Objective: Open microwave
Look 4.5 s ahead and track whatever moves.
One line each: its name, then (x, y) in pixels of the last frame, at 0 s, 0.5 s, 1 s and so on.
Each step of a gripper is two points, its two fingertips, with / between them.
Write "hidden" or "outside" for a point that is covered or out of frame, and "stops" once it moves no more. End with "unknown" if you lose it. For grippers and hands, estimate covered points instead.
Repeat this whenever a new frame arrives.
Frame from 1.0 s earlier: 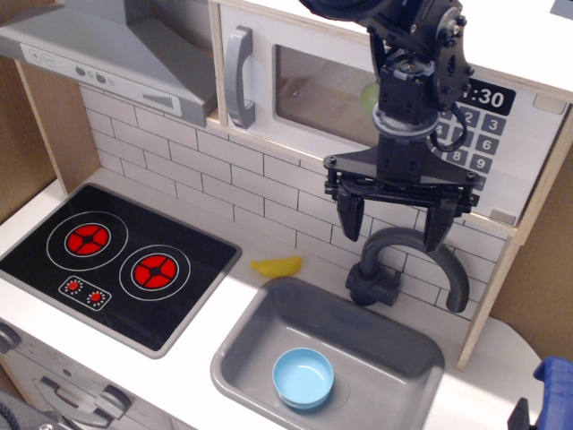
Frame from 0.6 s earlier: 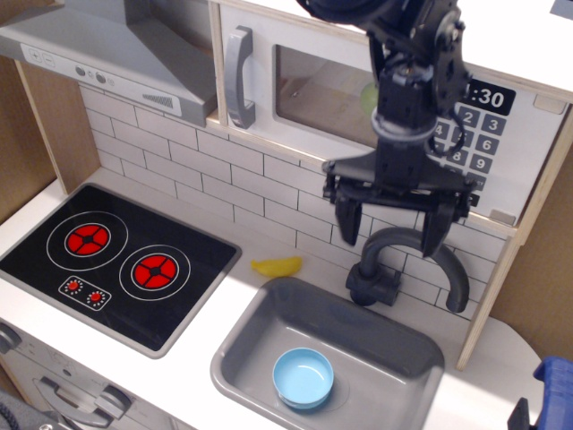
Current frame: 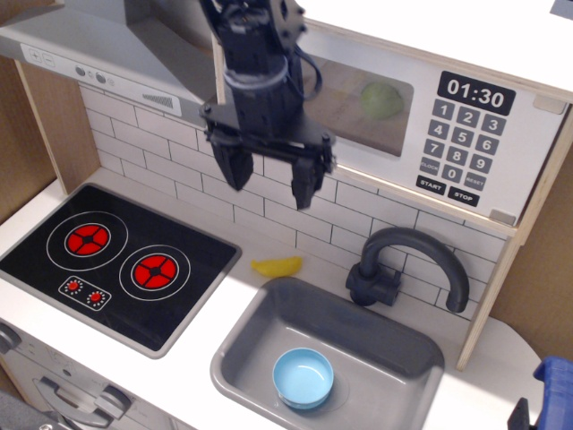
white microwave door: (380, 114) (380, 114) (380, 114) (380, 114) (380, 122) (374, 137) (364, 148) (364, 148) (364, 148) (356, 206)
black robot gripper: (238, 189)/(303, 209) (178, 106)/(238, 118) (190, 92)/(241, 101) (212, 94)/(239, 101) (206, 112)/(228, 120) (143, 149)/(176, 159) (56, 182)/(106, 194) (26, 141)/(90, 139) (136, 124)/(204, 125) (235, 197)/(313, 207)

